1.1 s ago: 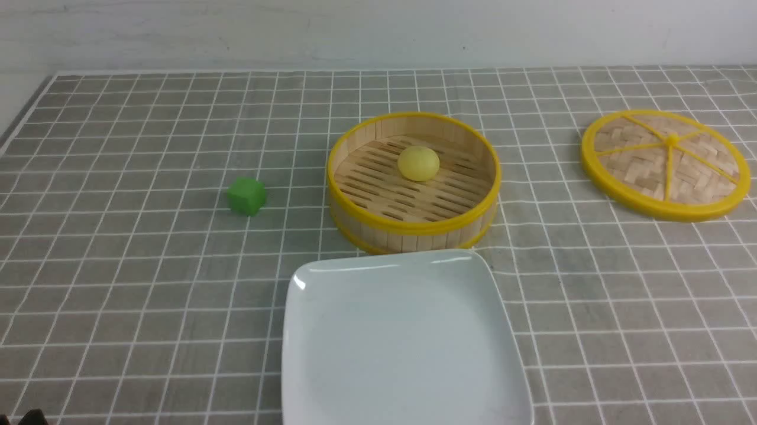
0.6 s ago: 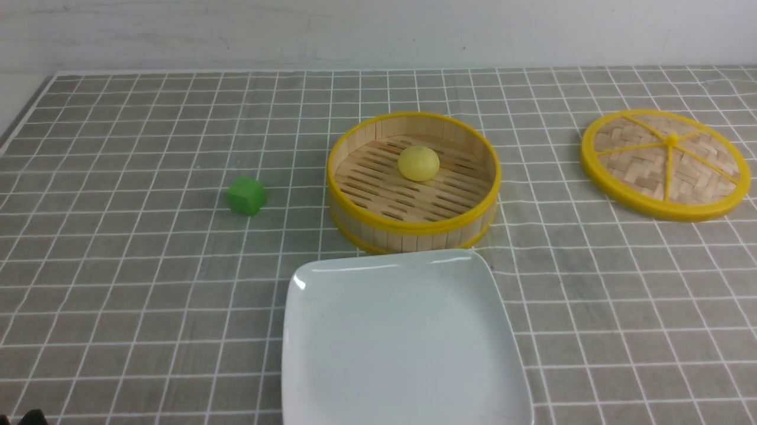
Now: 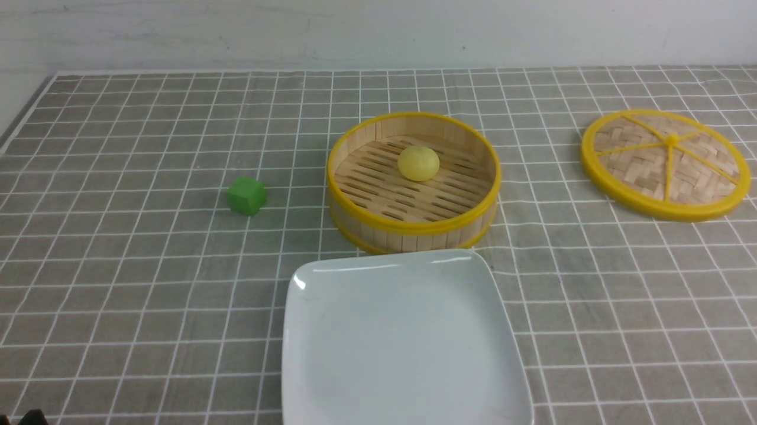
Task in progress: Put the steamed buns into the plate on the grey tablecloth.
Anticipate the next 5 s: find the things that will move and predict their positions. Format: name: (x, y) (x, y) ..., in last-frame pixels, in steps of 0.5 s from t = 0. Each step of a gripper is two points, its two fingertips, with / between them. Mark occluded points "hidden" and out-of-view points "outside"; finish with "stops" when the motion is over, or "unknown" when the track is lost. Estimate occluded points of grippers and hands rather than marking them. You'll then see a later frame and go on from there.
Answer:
yellow steamed bun: (419, 163) (419, 163) (419, 163) (419, 163) (419, 163) (419, 163) (420, 155) (430, 132) (429, 335) (427, 357) (428, 359)
robot's right gripper: outside outside outside (540, 242)/(549, 243) (420, 179)/(455, 166) (405, 175)/(440, 163) (420, 144)/(422, 143) (439, 137)/(441, 137) (424, 340)/(439, 330) (431, 315)/(456, 296) (629, 332)/(629, 332)

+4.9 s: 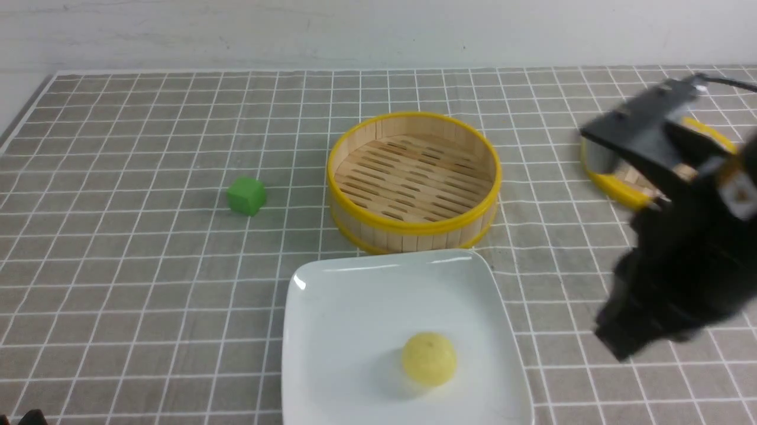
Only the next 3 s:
robot's right gripper: (594, 320)/(594, 320) (695, 361)/(695, 361) (710, 380)/(711, 379) (730, 394)/(732, 392) outside outside outside

